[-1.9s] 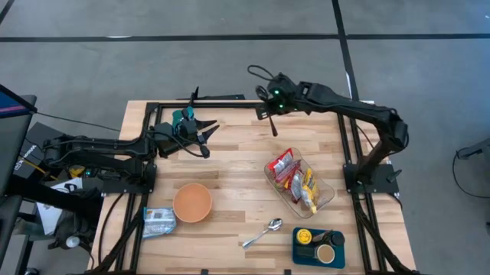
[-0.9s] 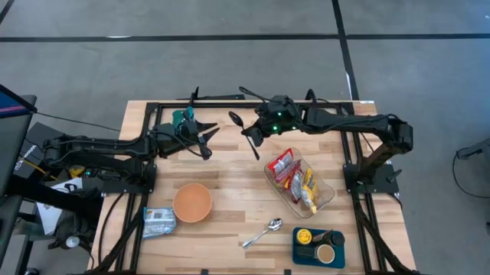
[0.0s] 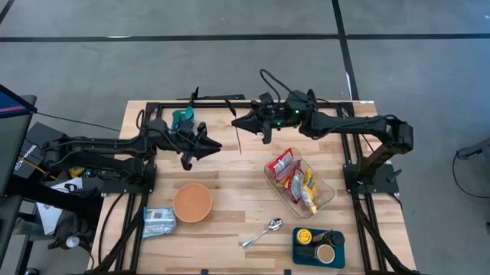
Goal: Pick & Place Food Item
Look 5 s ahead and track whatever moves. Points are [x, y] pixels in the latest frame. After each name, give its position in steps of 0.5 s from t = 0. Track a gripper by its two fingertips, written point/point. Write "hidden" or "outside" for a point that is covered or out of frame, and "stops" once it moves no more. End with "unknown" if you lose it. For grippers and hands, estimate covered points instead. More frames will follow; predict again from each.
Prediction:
dark metal spoon: [234, 123] [230, 132] [228, 135] [228, 137] [230, 139] [234, 141] [237, 147] [240, 151] [238, 151] [235, 152] [234, 152]
robot's left gripper: [222, 146]/[221, 149] [219, 153]/[217, 156] [222, 155]/[220, 158] [231, 161]/[227, 165] [233, 162]/[226, 169] [230, 165]/[224, 170] [232, 155]/[227, 160] [230, 148]/[225, 151] [223, 129]/[220, 135] [222, 135]/[219, 141] [222, 139]/[219, 145]
robot's right gripper: [232, 124]/[232, 123] [228, 131]/[228, 131] [224, 136]/[224, 136] [225, 138]/[225, 138] [226, 139]/[226, 139] [234, 143]/[233, 143] [234, 146]/[234, 145] [240, 153]/[240, 153] [236, 152]/[236, 152] [233, 153]/[233, 153] [232, 153]/[231, 153]

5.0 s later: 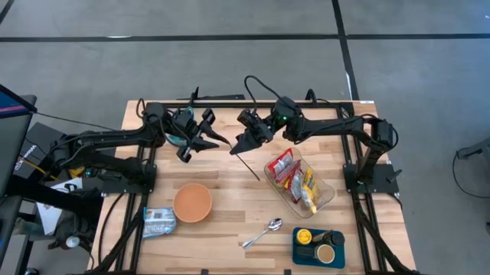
dark metal spoon: [234, 152] [232, 152] [231, 152] [232, 151] [233, 149] [233, 148] [230, 142] [230, 141] [233, 131] [226, 112] [204, 93]
robot's left gripper: [223, 140]/[219, 145] [224, 138]/[221, 143] [224, 133]/[222, 138] [224, 131]/[223, 134] [224, 133]/[224, 133] [224, 132]/[224, 132] [218, 124]/[218, 124] [219, 126]/[219, 126] [223, 120]/[223, 121] [217, 101]/[217, 102] [196, 84]/[196, 84]
robot's right gripper: [231, 153]/[231, 153] [230, 153]/[230, 153] [230, 153]/[229, 153] [230, 153]/[229, 153] [230, 153]/[229, 153] [232, 149]/[229, 150] [236, 144]/[233, 145] [233, 118]/[232, 117] [233, 92]/[233, 92] [241, 84]/[241, 84] [240, 85]/[240, 85]

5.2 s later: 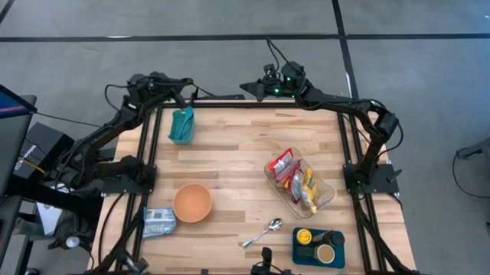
dark metal spoon: [195, 87] [186, 85] [179, 88] [178, 98] [176, 108] [177, 115] [177, 117] stops
robot's left gripper: [187, 81]/[187, 81] [176, 77]/[176, 77] [166, 73]/[166, 73] [170, 93]/[171, 93] [174, 101]/[174, 101] [176, 105]/[176, 106] [177, 104]/[177, 104] stops

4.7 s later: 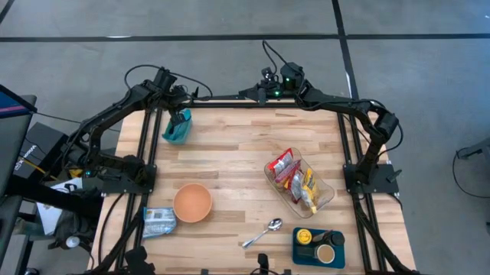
robot's left gripper: [180, 105]/[181, 105] [180, 105]/[181, 107] [180, 104]/[181, 106] [208, 100]/[208, 101] [219, 106]/[219, 106] [203, 145]/[203, 145] [179, 170]/[179, 170] [159, 180]/[159, 180] [152, 194]/[152, 194] [154, 209]/[154, 209] [159, 220]/[159, 220]

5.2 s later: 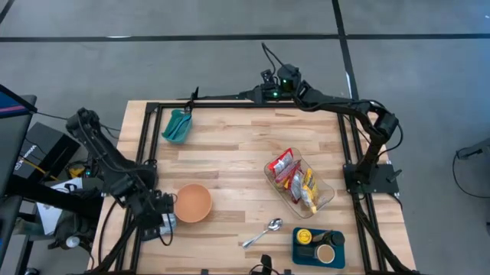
robot's left gripper: [163, 226]/[163, 226] [164, 236]/[164, 236] [162, 234]/[162, 235] [159, 229]/[161, 231] [161, 230]/[162, 234] [164, 225]/[167, 233] [164, 235]/[166, 238] [164, 252]/[164, 252] [158, 255]/[158, 255] [156, 241]/[156, 241] [162, 227]/[162, 227]

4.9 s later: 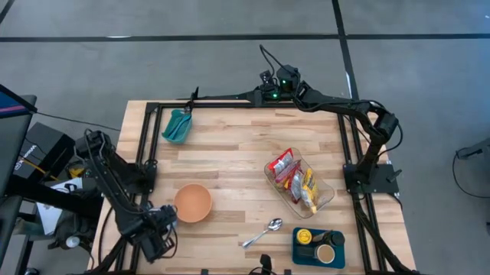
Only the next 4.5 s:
light blue snack packet: [158, 222] [158, 222] [158, 222] [159, 222] [160, 223] [160, 223] [162, 227] [164, 234] [172, 228] [187, 180]
robot's left gripper: [162, 229]/[162, 229] [164, 231]/[164, 231] [164, 231]/[166, 235] [165, 224]/[168, 231] [167, 228]/[169, 233] [167, 228]/[167, 229] [167, 230]/[167, 230] [167, 228]/[167, 228] [167, 222]/[167, 222] [181, 178]/[181, 178]

